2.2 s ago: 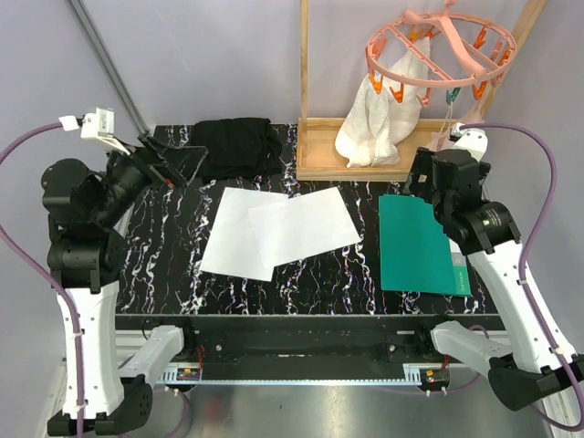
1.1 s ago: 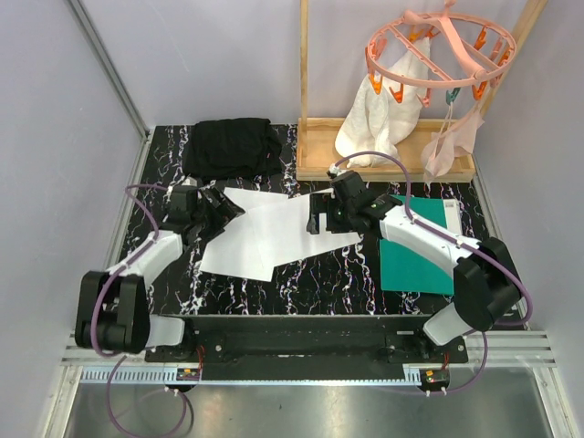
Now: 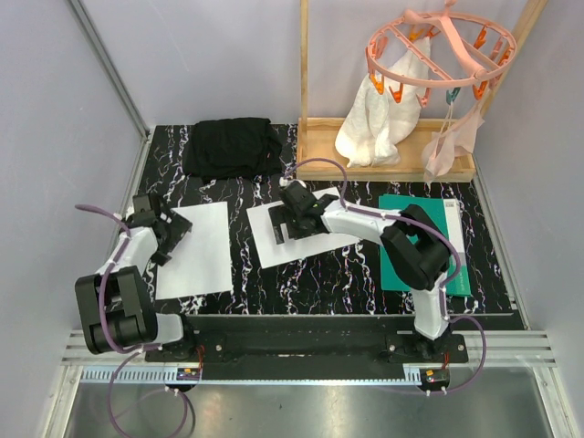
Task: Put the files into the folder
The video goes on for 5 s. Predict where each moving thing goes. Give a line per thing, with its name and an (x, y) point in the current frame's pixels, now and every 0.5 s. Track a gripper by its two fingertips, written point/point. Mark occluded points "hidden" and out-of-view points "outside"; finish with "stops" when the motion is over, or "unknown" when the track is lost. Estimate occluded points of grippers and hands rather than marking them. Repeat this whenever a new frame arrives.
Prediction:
white paper sheet: (301, 226) (283, 227) (273, 229) (273, 229) (273, 229) (273, 229) (273, 229) (270, 228) (268, 227) (267, 225) (257, 220)
green clip folder: (422, 245) (422, 245) (422, 245) (422, 245) (422, 245) (413, 247) (381, 255) (363, 259) (364, 258) (363, 254) (346, 250)
robot's left gripper: (169, 256)/(187, 231) (160, 220)/(183, 197) (213, 216)/(238, 203) (347, 251)/(372, 259) (355, 271)/(379, 282) (338, 276)/(362, 289) (324, 262)/(349, 271) (304, 267)/(330, 272) (318, 274)/(342, 277) (321, 265)/(345, 267) (302, 248)/(327, 250)
robot's right gripper: (279, 240)/(305, 233) (238, 245)/(263, 235) (295, 229)/(326, 226) (386, 260)/(413, 278) (446, 213)/(470, 234) (449, 219)/(472, 237) (402, 223)/(427, 236) (365, 230)/(393, 238) (394, 236)/(421, 250) (374, 243)/(401, 253) (352, 250)/(381, 254)

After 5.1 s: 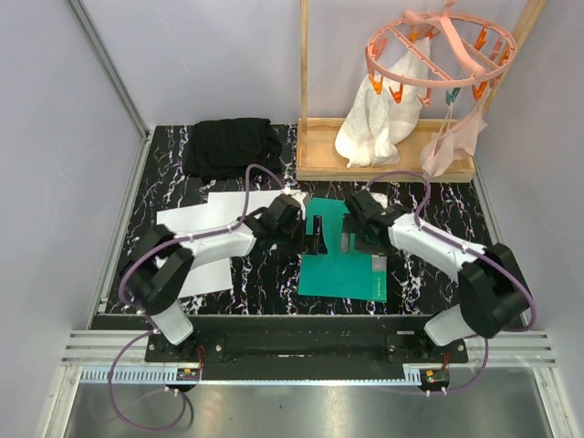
green clip folder: (344, 250) (344, 250) (344, 250) (344, 249) (347, 246) (353, 241) (359, 237) (362, 234) (363, 234) (358, 238) (352, 243)
robot's left gripper: (301, 248)/(326, 250) (228, 216)/(256, 210) (200, 234)/(229, 224) (199, 233)/(228, 223) (198, 233)/(227, 223) (214, 239)/(242, 229) (274, 253)/(294, 245) (333, 227)/(352, 217) (350, 226)/(355, 225) (342, 233)/(342, 233) (342, 234)/(342, 234)
robot's right gripper: (348, 251)/(378, 254) (314, 305)/(333, 283) (321, 301)/(326, 286) (321, 297)/(324, 286) (325, 285)/(325, 285) (326, 267)/(326, 267) (348, 260)/(348, 260) (356, 262)/(356, 262) (347, 267)/(358, 264) (354, 229)/(387, 235) (361, 184)/(386, 199)

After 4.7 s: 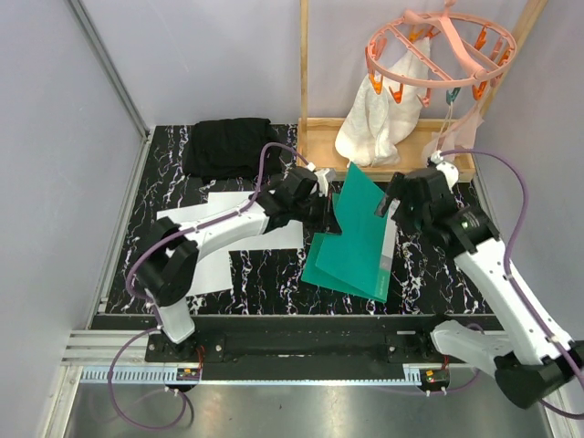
white paper sheet: (255, 220) (255, 220) (255, 220) (255, 220) (255, 220) (252, 220) (241, 221) (233, 216) (229, 213) stops
green clip folder: (353, 241) (352, 244) (351, 247) (351, 250) (351, 256) (351, 262) (340, 253) (334, 243) (330, 225) (332, 219) (338, 214)
robot's left gripper: (341, 231)/(341, 231) (341, 235)/(341, 235) (339, 239)/(339, 239) (339, 239)/(340, 239) (340, 243)/(341, 243) (326, 232)/(350, 241) (270, 252)/(296, 255) (261, 238)/(287, 231) (263, 254)/(287, 248) stops
robot's right gripper: (379, 206)/(411, 220) (350, 178)/(373, 191) (340, 196)/(362, 203) (335, 198)/(361, 206) (343, 201)/(356, 205) (364, 209)/(364, 209) (364, 195)/(364, 195) (365, 195)/(365, 195) (373, 182)/(373, 182) (380, 174)/(380, 174) (388, 174)/(388, 174)

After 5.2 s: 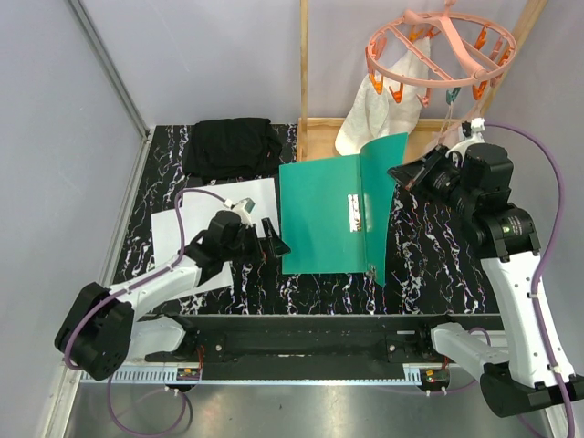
green clip folder: (340, 210) (320, 231) (311, 242) (314, 243) (302, 234) (304, 236) (310, 241) (308, 243) (306, 242) (313, 238) (328, 238)
robot's left gripper: (267, 253)/(289, 249) (277, 218)/(297, 223) (291, 157)/(307, 180) (315, 179)/(317, 194) (313, 176)/(313, 176) (276, 160)/(276, 160) (257, 195)/(257, 195) (249, 205)/(249, 205) (240, 212)/(240, 212) (236, 235)/(251, 221) (225, 250)/(244, 240)
robot's right gripper: (391, 171)/(391, 171) (362, 182)/(362, 182) (351, 193)/(351, 193) (349, 195)/(349, 195) (346, 177)/(358, 176) (393, 169)/(427, 178) (355, 224)/(385, 233) (371, 259)/(397, 278) (360, 265)/(375, 285) (376, 238)/(376, 238) (379, 207)/(379, 207)

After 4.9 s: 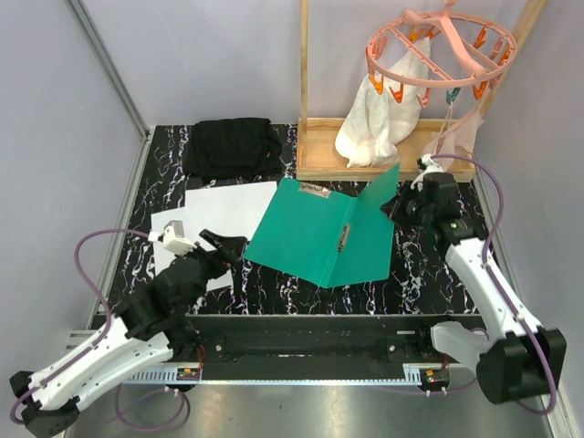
white paper sheet: (232, 214) (217, 229) stops
green clip folder: (328, 233) (328, 253) (332, 255) (330, 254) (329, 259) (330, 257) (330, 256) (330, 257) (330, 255) (328, 255) (323, 255)
robot's left gripper: (226, 249)/(244, 237) (263, 236)/(287, 234) (298, 240)/(320, 241) (309, 240)/(329, 239) (319, 238)/(329, 238) (321, 238)/(330, 237) (321, 238)/(330, 237) (321, 238)/(331, 237) (319, 237)/(333, 237) (314, 237)/(324, 237) (314, 255)/(316, 255)
robot's right gripper: (382, 209)/(382, 209) (381, 217)/(385, 218) (394, 208)/(425, 216) (353, 247)/(368, 255) (352, 249)/(365, 257) (340, 260)/(342, 262) (337, 263)/(340, 265) (335, 265)/(336, 266) (334, 264)/(335, 264) stops

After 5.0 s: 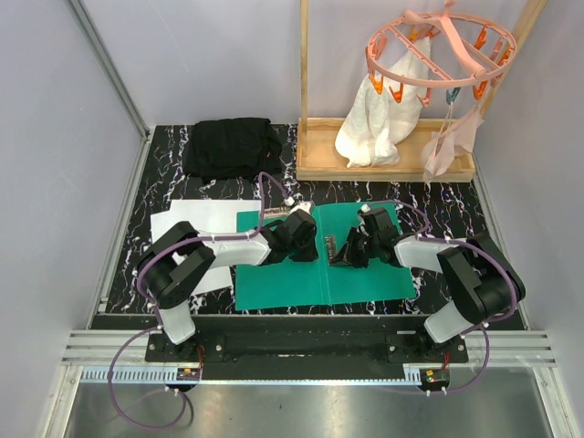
green clip folder: (323, 255) (318, 252) (325, 252) (319, 251) (315, 247) stops
robot's left gripper: (314, 255)/(316, 255) (311, 252)/(312, 252) (315, 253)/(315, 253) (318, 256)/(319, 256) (315, 248)/(315, 248) (316, 248)/(316, 248) (309, 258)/(317, 257) (269, 236)/(287, 237) (241, 252)/(264, 249) (236, 249)/(266, 244) (217, 256)/(244, 243)
robot's right gripper: (333, 264)/(333, 264) (328, 260)/(328, 260) (333, 258)/(333, 258) (329, 257)/(329, 257) (325, 253)/(325, 253) (336, 251)/(336, 251) (321, 248)/(333, 251) (292, 231)/(307, 235) (287, 214)/(306, 215) (329, 192)/(354, 195) (360, 233)/(384, 246)

